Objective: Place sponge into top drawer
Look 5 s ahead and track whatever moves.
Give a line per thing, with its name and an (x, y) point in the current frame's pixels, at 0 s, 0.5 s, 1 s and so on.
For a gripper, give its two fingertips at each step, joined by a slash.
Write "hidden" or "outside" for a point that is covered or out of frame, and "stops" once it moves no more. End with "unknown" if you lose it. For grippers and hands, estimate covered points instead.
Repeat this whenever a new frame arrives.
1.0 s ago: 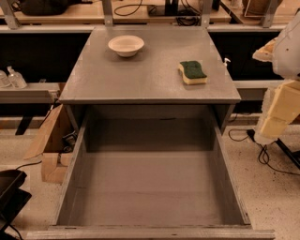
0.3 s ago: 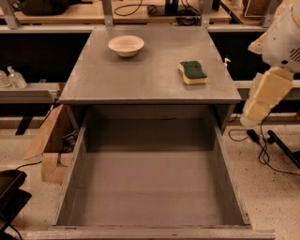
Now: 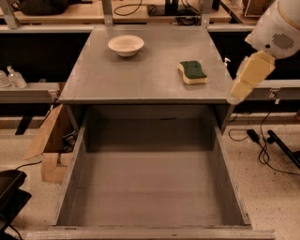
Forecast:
green and yellow sponge: (193, 72) (193, 72) (193, 72) (193, 72) (193, 72) (193, 72) (193, 72) (193, 72) (193, 72) (195, 71) (203, 66)
robot gripper: (232, 102)/(234, 92) (214, 75)/(223, 68) (197, 58)/(218, 51) (194, 57)/(216, 50) (184, 57)/(211, 51) (177, 60)/(209, 54) (176, 69)/(208, 62) (175, 77)/(207, 70) (182, 78)/(204, 72) (186, 76)/(204, 70) (195, 72)/(206, 63)

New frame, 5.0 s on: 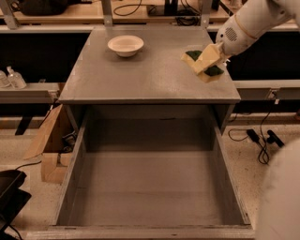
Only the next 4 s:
green and yellow sponge: (203, 66) (199, 75) (188, 91) (172, 111) (167, 118) (152, 140) (145, 158) stops
robot gripper: (195, 72)/(206, 63) (194, 86)/(202, 73) (183, 105)/(190, 90) (168, 126)/(174, 111) (162, 133)/(169, 119) (149, 154)/(155, 140) (142, 171)/(149, 157) stops

